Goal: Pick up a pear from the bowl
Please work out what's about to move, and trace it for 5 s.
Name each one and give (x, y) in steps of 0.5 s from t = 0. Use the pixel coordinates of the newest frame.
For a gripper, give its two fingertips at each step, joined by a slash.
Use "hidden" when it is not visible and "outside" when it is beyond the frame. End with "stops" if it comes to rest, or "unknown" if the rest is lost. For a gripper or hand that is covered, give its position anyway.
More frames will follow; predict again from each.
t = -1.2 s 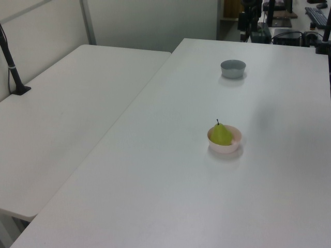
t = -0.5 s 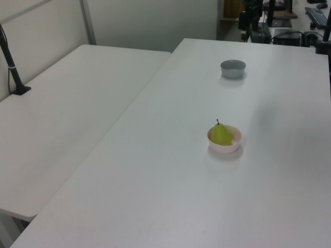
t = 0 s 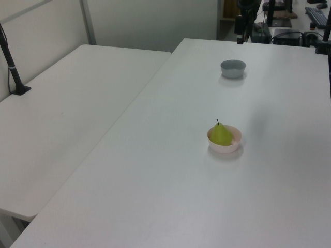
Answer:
green pear: (221, 136) (221, 136) (221, 136) (221, 136) (221, 136) (221, 136) (221, 135) (218, 123) (222, 95) (230, 70) (235, 61)
gripper: (248, 35)/(240, 44) (234, 51)/(232, 62) (231, 62)/(232, 74) (221, 88)/(225, 102) (218, 118)/(223, 133) (222, 128)/(228, 143) (223, 131)/(228, 142) (220, 119)/(225, 130) (225, 89)/(230, 100) (233, 68)/(234, 77) (240, 55)/(241, 62)

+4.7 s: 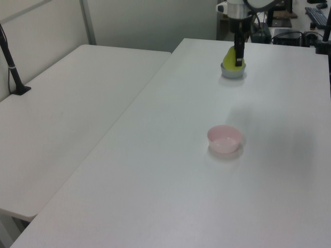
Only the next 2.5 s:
green pear: (233, 59) (235, 63) (231, 82) (226, 95) (226, 99) (226, 99)
gripper: (239, 57)/(239, 65) (239, 62)/(240, 69) (236, 79)/(236, 87) (230, 93)/(231, 101) (229, 94)/(231, 104) (228, 70)/(225, 81)

